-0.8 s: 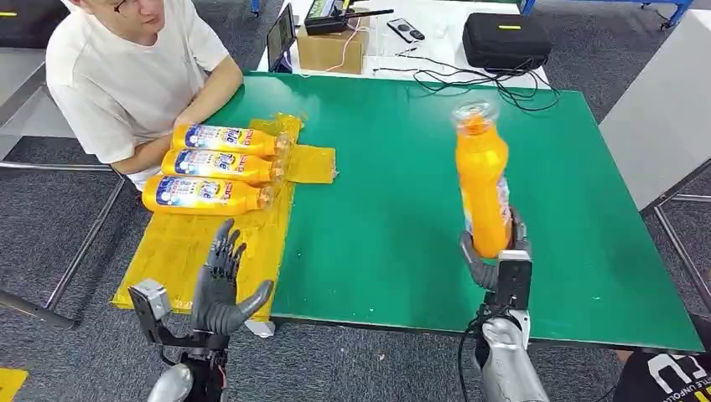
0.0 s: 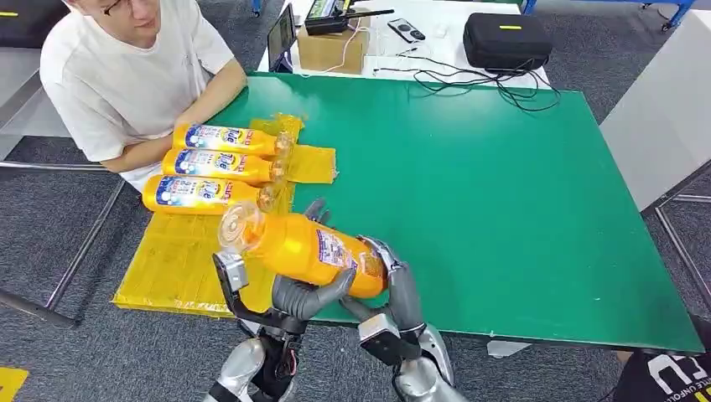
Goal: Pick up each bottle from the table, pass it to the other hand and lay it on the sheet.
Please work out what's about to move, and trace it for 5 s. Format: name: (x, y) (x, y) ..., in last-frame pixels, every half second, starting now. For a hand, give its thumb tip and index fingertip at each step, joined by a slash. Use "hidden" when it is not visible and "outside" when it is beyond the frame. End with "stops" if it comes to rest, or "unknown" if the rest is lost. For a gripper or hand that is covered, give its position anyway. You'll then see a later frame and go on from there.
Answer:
orange detergent bottle: (306, 252) (293, 253) (272, 257) (282, 249) (271, 249) (253, 252) (235, 255) (243, 250) (244, 248) (240, 250) (239, 251)
left robot hand: (353, 270)/(322, 201) (343, 279)/(325, 213) (322, 293)/(300, 224) (315, 282)/(260, 235) (293, 277)/(248, 235) (267, 275)/(245, 234) (241, 274)/(242, 232) (255, 274)/(259, 225) (270, 270)/(273, 214) (277, 241)/(249, 183) (272, 219)/(222, 171)
right robot hand: (339, 297)/(361, 238) (327, 309)/(341, 241) (309, 320)/(335, 230) (297, 321)/(334, 219) (282, 331)/(311, 230) (267, 343)/(281, 247) (252, 355)/(251, 264) (258, 353)/(245, 266) (258, 349)/(241, 262) (280, 347)/(275, 234) (308, 324)/(331, 217)
hand of man in white shirt: outside outside outside outside outside outside outside outside outside (191, 75)/(200, 90) (220, 67)/(226, 70)
operator's left hand: outside outside outside outside outside outside outside (680, 380)/(658, 391) (689, 375)/(664, 386) (686, 358)/(653, 367) (674, 341)/(638, 345)

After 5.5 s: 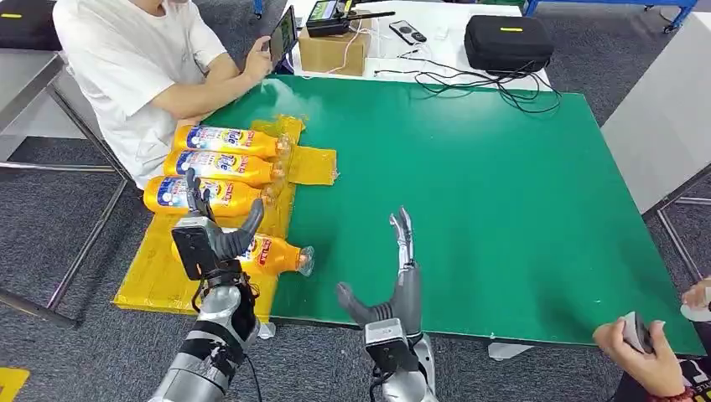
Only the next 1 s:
left robot hand: (259, 202)/(191, 170) (257, 198)/(181, 167) (262, 185)/(183, 153)
right robot hand: (340, 288)/(402, 208) (340, 278)/(410, 205) (386, 229)/(471, 181)
operator's left hand: (658, 325)/(620, 322) (651, 314)/(620, 309) (648, 305)/(614, 300)
operator's right hand: (707, 304)/(685, 295) (704, 304)/(670, 279) (695, 297)/(662, 274)

